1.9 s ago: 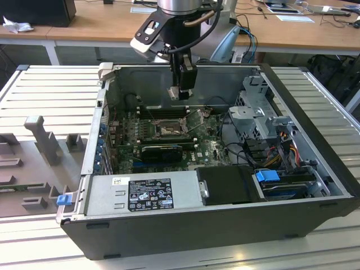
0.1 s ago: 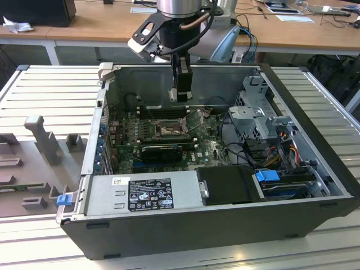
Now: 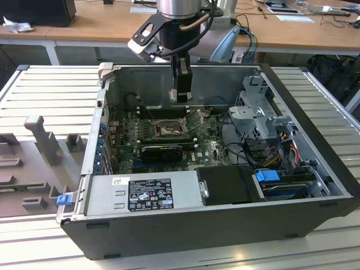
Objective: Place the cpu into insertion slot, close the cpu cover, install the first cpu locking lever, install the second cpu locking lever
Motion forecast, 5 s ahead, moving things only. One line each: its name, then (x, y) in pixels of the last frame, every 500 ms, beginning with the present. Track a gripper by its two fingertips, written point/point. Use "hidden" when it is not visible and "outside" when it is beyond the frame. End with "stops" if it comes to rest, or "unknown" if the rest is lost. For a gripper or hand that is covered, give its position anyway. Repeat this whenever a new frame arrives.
silver square CPU: (181, 96) (180, 100) (179, 104) (178, 108) (176, 112) (174, 115) (173, 119) (171, 122) (170, 123) stops
gripper: (181, 102)/(179, 91) (181, 106)/(179, 94) (180, 111)/(178, 100) (179, 115)/(177, 103) (176, 120)/(174, 109) (175, 124)/(174, 112) (173, 126)/(171, 115) (172, 127)/(171, 116) (170, 131)/(169, 120) stops

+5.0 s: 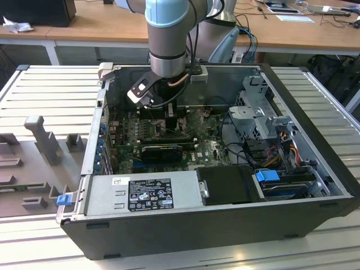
gripper: (170, 133)/(169, 122) (170, 133)/(169, 122) (170, 133)/(169, 122) (170, 133)/(169, 122) (170, 134)/(169, 123) (170, 134)/(169, 123) (170, 135)/(169, 122) (170, 132)/(169, 121) (170, 129)/(170, 123) (170, 125)/(170, 125) (170, 124)/(170, 124)

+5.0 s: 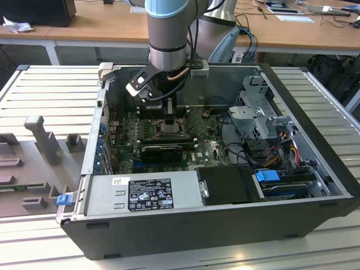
gripper: (170, 124)/(170, 124) (171, 123)/(171, 123) (172, 123)/(172, 123) (172, 122)/(172, 121) (172, 119)/(172, 119) (172, 114)/(172, 114) (173, 111)/(173, 111) (182, 111)/(182, 111) (187, 110)/(187, 110) (194, 110)/(194, 110) (196, 110)/(196, 110)

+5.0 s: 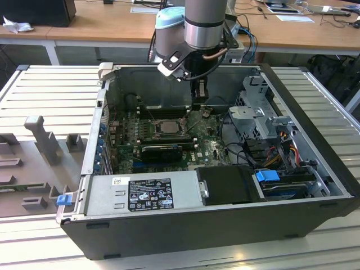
metal CPU cover frame: (193, 120) (193, 120) (193, 120) (193, 120) (192, 120) (189, 120) (186, 120) (183, 119) (174, 125) (170, 127) (170, 127)
gripper: (196, 110)/(196, 110) (200, 111)/(200, 111) (205, 112)/(205, 111) (205, 114)/(205, 114) (205, 114)/(205, 114) (204, 115)/(204, 114) (201, 115)/(201, 114) (192, 115)/(192, 115) (185, 116)/(185, 116) (182, 119)/(182, 119) (177, 121)/(177, 121)

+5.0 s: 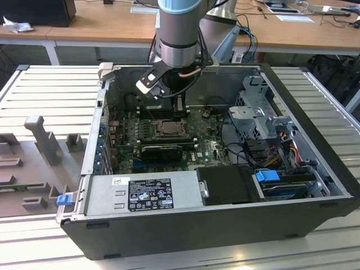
gripper: (177, 121)/(177, 121) (173, 121)/(173, 121) (172, 121)/(172, 121) (171, 121)/(171, 120) (171, 118)/(171, 117) (171, 115)/(171, 115) (171, 112)/(171, 112) stops

